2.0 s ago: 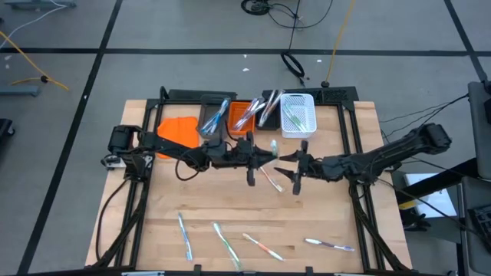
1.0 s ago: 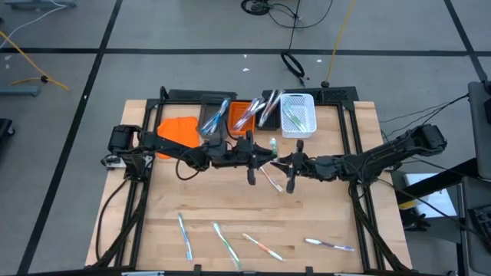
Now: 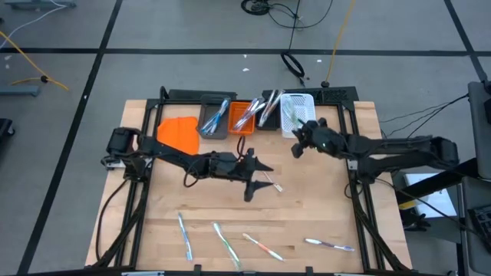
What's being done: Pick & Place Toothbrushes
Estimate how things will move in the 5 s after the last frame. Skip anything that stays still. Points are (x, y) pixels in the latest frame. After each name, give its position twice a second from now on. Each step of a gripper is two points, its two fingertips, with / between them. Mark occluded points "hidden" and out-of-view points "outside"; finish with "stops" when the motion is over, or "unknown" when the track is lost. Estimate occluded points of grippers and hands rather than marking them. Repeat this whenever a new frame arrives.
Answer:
green toothbrush: (292, 117) (297, 103) (296, 104) (294, 107) (294, 113) (295, 117) stops
robot's left gripper: (273, 171)/(273, 184) (272, 182)/(271, 196) (271, 182)/(271, 195) (271, 182)/(271, 195) (271, 182)/(271, 195) (270, 182)/(270, 195) (270, 182)/(270, 195) (270, 179)/(270, 192) stops
robot's right gripper: (293, 131)/(293, 130) (303, 121)/(304, 121) (303, 122)/(304, 122) (304, 124)/(305, 123) (303, 121)/(305, 120) (305, 125)/(307, 124) (304, 123)/(310, 119) (296, 136)/(301, 131) (297, 166)/(300, 160) (305, 209)/(307, 202) (310, 240)/(311, 233)

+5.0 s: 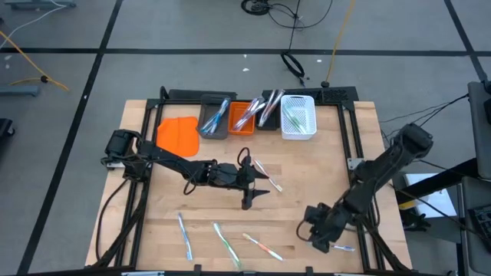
purple toothbrush: (329, 245) (329, 245) (329, 245) (323, 237) (313, 224) (303, 212) (292, 196) (281, 182) (274, 173) (270, 169) (265, 164)
robot's left gripper: (269, 178)/(270, 191) (269, 178)/(270, 191) (268, 178)/(269, 191) (268, 178)/(269, 191) (268, 178)/(269, 191) (269, 178)/(270, 191) (272, 176)/(273, 189) (275, 172)/(275, 186) (276, 165)/(277, 179) (277, 170)/(277, 172) (276, 173)/(276, 173)
robot's right gripper: (310, 240)/(311, 233) (314, 246)/(316, 239) (318, 245)/(320, 238) (321, 242)/(321, 241) (314, 238)/(314, 237) (295, 210)/(295, 209) (284, 189)/(284, 188) (277, 173)/(277, 173) (270, 167)/(270, 166) stops

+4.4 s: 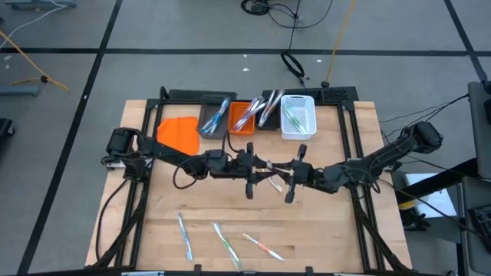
purple toothbrush: (271, 170) (266, 165) (262, 160) (252, 136) (240, 113) (234, 106) (239, 107) (241, 113) stops
robot's left gripper: (276, 168)/(277, 174) (276, 172)/(276, 173) (274, 169)/(274, 169) (254, 137)/(254, 137) (242, 113)/(243, 113) (238, 106)/(239, 106) (243, 108)/(243, 108) (246, 110)/(246, 110) (242, 110)/(244, 111) (241, 108)/(246, 113) (249, 121)/(252, 128)
robot's right gripper: (269, 165)/(269, 165) (268, 167)/(269, 164) (272, 165)/(275, 155) (273, 164)/(277, 155) (274, 165)/(278, 156) (275, 165)/(279, 156) (275, 165)/(279, 156) (275, 165)/(279, 157) (275, 165)/(279, 157) (275, 166)/(279, 157) (274, 173)/(277, 165)

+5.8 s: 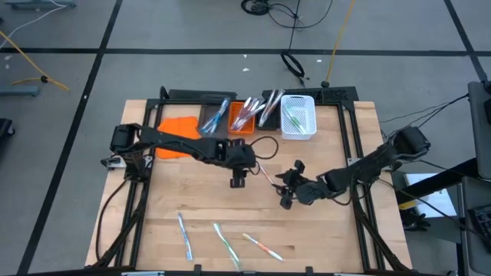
orange and white toothbrush: (269, 176) (269, 176) (269, 176) (269, 171) (273, 153) (277, 148) (280, 149) (283, 151) (282, 153) (279, 152) (269, 138)
robot's left gripper: (248, 161)/(248, 170) (245, 163)/(246, 172) (248, 163)/(249, 172) (248, 163)/(249, 172) (256, 160)/(258, 169) (272, 149)/(275, 158) (280, 142)/(283, 151) (282, 142)/(283, 147) (283, 148)/(283, 148) (282, 151)/(282, 151) (271, 135)/(271, 136)
robot's right gripper: (272, 184)/(275, 176) (272, 183)/(276, 177) (273, 181)/(275, 178) (273, 175)/(273, 175) (277, 158)/(277, 158) (283, 155)/(283, 155) (286, 158)/(286, 158) (288, 156)/(288, 156) (288, 156)/(288, 156) (284, 161)/(289, 155) (285, 160)/(291, 152)

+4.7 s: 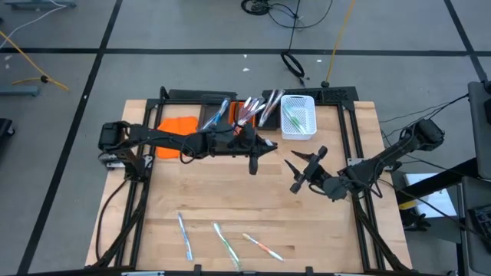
orange and white toothbrush: (276, 150) (264, 130) (259, 113) (262, 107) (264, 108) stops
robot's left gripper: (277, 147)/(277, 147) (267, 126)/(267, 126) (262, 107)/(262, 108) (265, 104)/(265, 104) (270, 102)/(271, 102) (269, 103)/(269, 103) (268, 103)/(270, 107) (265, 99)/(270, 105) (258, 125)/(260, 132) (248, 168)/(247, 177) (229, 192)/(229, 202)
robot's right gripper: (285, 160)/(291, 152) (283, 163)/(288, 156) (279, 164)/(284, 157) (276, 167)/(280, 160) stops

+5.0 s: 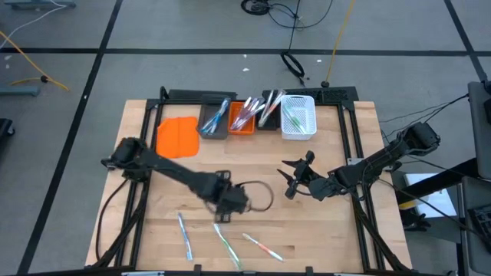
blue toothbrush: (185, 236) (185, 236) (185, 236) (185, 236) (185, 236) (187, 234) (195, 223) (203, 212) (228, 204) (242, 198) (245, 196)
robot's left gripper: (229, 192)/(229, 202) (204, 211)/(204, 221) (180, 223)/(184, 232) (175, 228)/(184, 232) (178, 229)/(187, 231) (179, 229)/(187, 231) (190, 223)/(191, 224) (206, 206)/(207, 206) (234, 199)/(234, 199) (248, 195)/(249, 196) (249, 193)/(250, 194)
robot's right gripper: (278, 169)/(282, 162) (278, 169)/(282, 162) (277, 170)/(281, 163) (276, 171)/(280, 164) (276, 171)/(280, 164) (276, 171)/(280, 164) (276, 171)/(280, 165) (270, 183)/(272, 176) (260, 192)/(261, 184) (252, 195)/(252, 186) (252, 190)/(251, 187)

